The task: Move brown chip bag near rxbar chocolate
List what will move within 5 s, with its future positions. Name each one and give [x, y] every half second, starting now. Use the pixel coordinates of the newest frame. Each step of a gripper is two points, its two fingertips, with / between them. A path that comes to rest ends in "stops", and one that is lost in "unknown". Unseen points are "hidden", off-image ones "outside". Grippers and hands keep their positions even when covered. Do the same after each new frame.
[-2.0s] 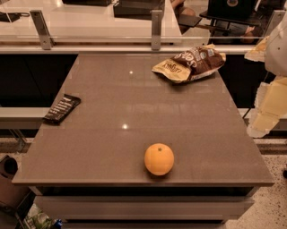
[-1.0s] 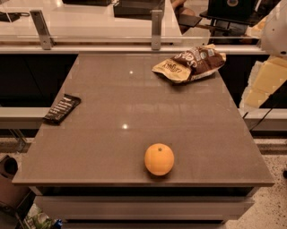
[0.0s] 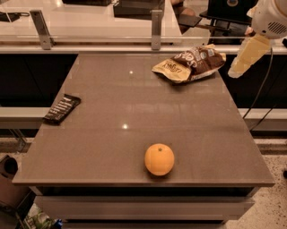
brown chip bag: [190, 64] [190, 64] [190, 64] [190, 64] [190, 64] [190, 64] [190, 64] [187, 63] [185, 63] stops
robot gripper with yellow fingers: [233, 75]/[248, 14] [226, 74]/[239, 21] [220, 74]/[230, 25] [213, 75]/[222, 28] [200, 77]/[207, 34] [192, 80]/[198, 40] [184, 82]/[191, 45] [181, 83]/[186, 50] [179, 80]/[185, 54] [179, 76]/[183, 59] [180, 73]/[183, 63]

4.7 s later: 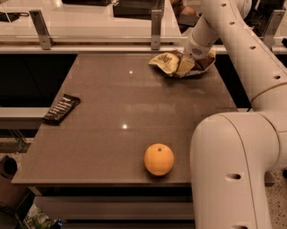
brown chip bag: [183, 63] [184, 62] [184, 62] [178, 60] [174, 59] [169, 57] [160, 56] [149, 59] [139, 66] [128, 74] [116, 84]
robot gripper with yellow fingers: [179, 75]/[183, 61] [180, 72]/[183, 64] [181, 72]/[183, 65] [179, 64]/[180, 58] [177, 59]/[178, 52] [174, 55]/[174, 49] [165, 54]/[165, 48] [158, 57]/[157, 50] [149, 63]/[148, 55] [139, 71]/[138, 63] [127, 81]/[125, 73]

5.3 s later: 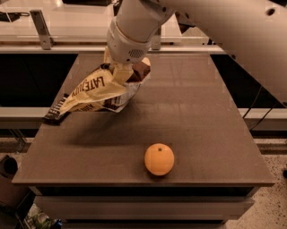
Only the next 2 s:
brown chip bag: [107, 88] [97, 91] [91, 93] [93, 99] [98, 117]
robot gripper with yellow fingers: [118, 85]/[116, 77] [108, 88]/[106, 79] [101, 89]/[99, 81] [101, 93]/[96, 78] [100, 106]/[85, 71]

